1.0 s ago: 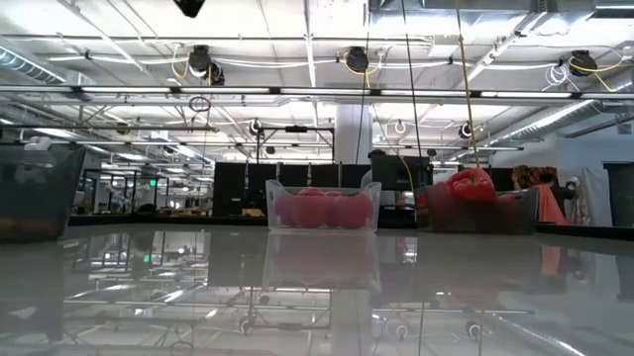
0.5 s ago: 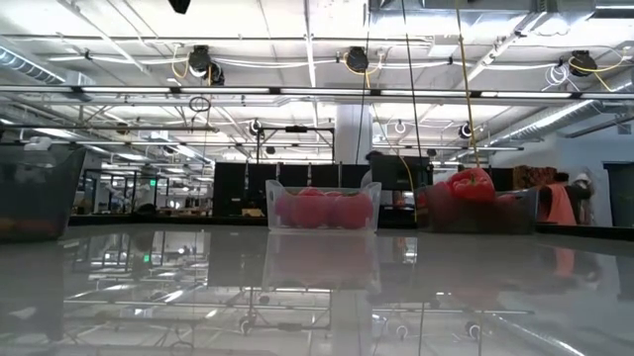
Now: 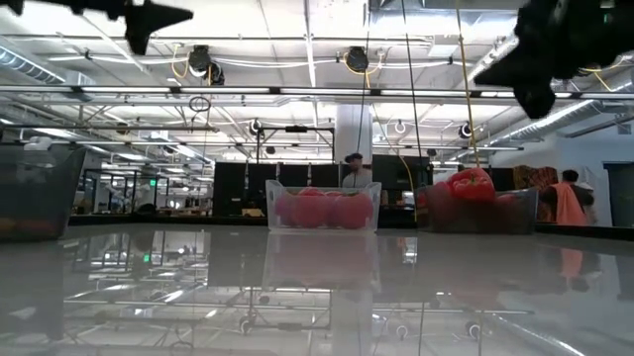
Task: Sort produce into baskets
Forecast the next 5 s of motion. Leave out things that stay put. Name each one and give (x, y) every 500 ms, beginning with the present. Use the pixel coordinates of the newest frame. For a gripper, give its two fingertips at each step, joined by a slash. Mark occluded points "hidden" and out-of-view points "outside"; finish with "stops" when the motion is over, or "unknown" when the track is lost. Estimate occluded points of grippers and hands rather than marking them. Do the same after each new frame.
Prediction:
robot's left gripper: (196, 12)/outside (183, 68)/(180, 47) (181, 102)/(176, 82) (178, 126)/(173, 117) (176, 134)/(171, 127) stops
robot's right gripper: (473, 77)/(473, 77) (477, 142)/(477, 142) (477, 142)/(477, 142) (479, 149)/(479, 149) stops

